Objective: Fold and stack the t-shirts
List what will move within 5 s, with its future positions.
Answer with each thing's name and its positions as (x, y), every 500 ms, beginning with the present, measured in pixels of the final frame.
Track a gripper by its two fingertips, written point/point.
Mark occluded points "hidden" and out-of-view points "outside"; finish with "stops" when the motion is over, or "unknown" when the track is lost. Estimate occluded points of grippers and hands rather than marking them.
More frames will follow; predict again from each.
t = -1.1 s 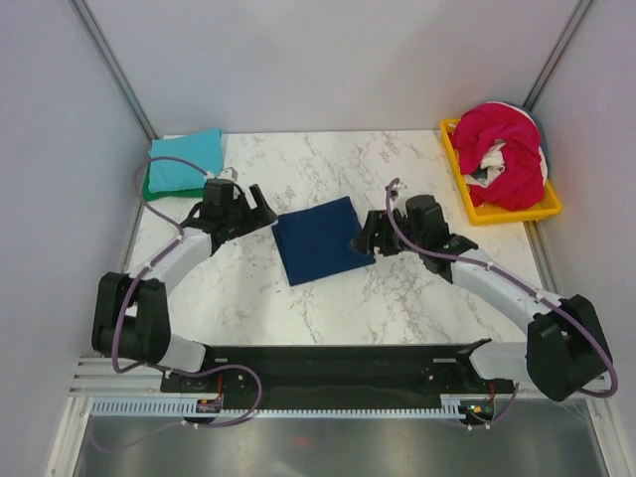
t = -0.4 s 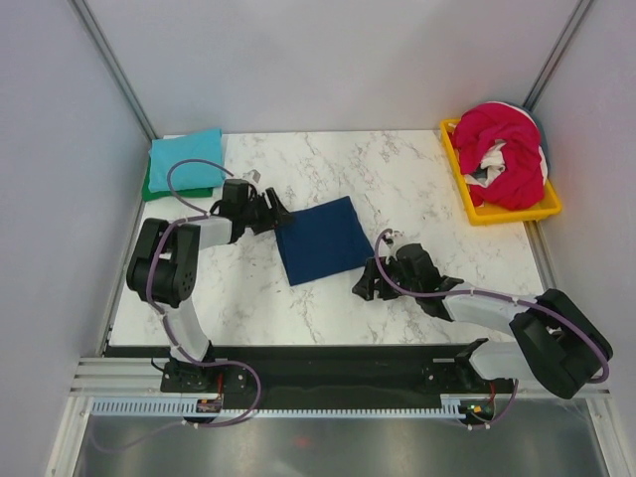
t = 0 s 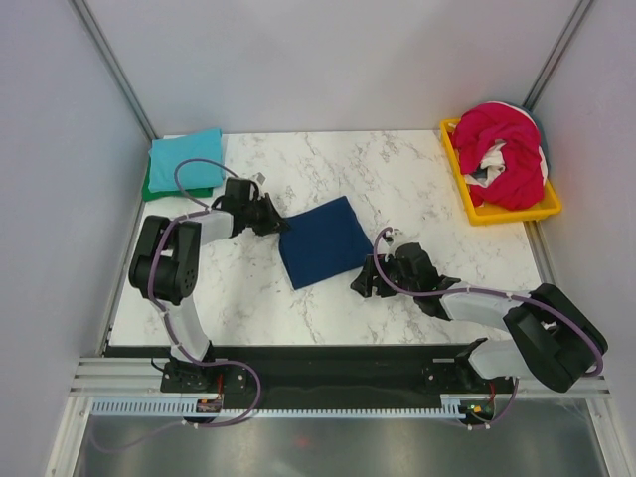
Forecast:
navy folded t-shirt: (323, 241) (276, 204) (223, 184) (204, 166) (202, 157) (199, 152) (195, 151) (190, 155) (186, 157) (181, 158) (180, 158)
robot's left gripper: (289, 227)/(289, 227) (255, 175)/(255, 175) (205, 154)/(205, 154) (188, 133)/(188, 133) (186, 123)/(186, 123) (182, 120)/(182, 120) (174, 115)/(174, 115) (162, 122)/(163, 122) (125, 120)/(156, 114) (186, 114)/(215, 110) (226, 158)/(249, 165)

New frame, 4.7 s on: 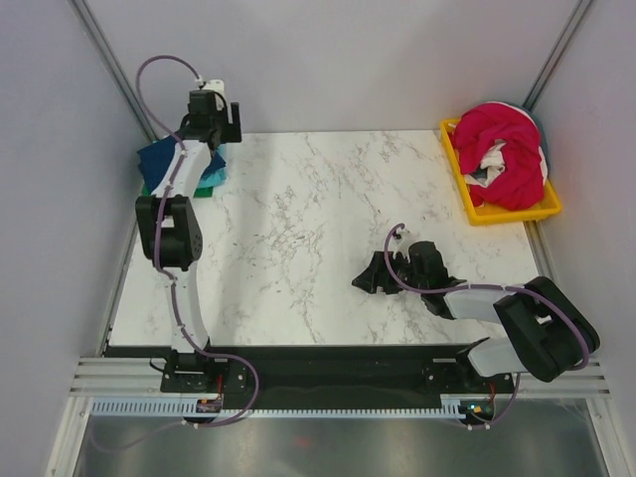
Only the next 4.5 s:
navy folded t-shirt: (180, 158) (180, 158) (180, 158) (180, 158) (178, 161) (173, 166) stops
teal folded t-shirt: (187, 163) (187, 163) (187, 163) (187, 163) (186, 165) (185, 170) (184, 174) stops
robot's left gripper: (210, 132)/(237, 132) (218, 157)/(241, 166) (212, 154)/(231, 164) (217, 157)/(225, 162) (218, 169)/(218, 169) (199, 173)/(199, 173) (183, 185)/(205, 193) (191, 166)/(224, 162) (211, 249)/(243, 246) (229, 254)/(260, 253)

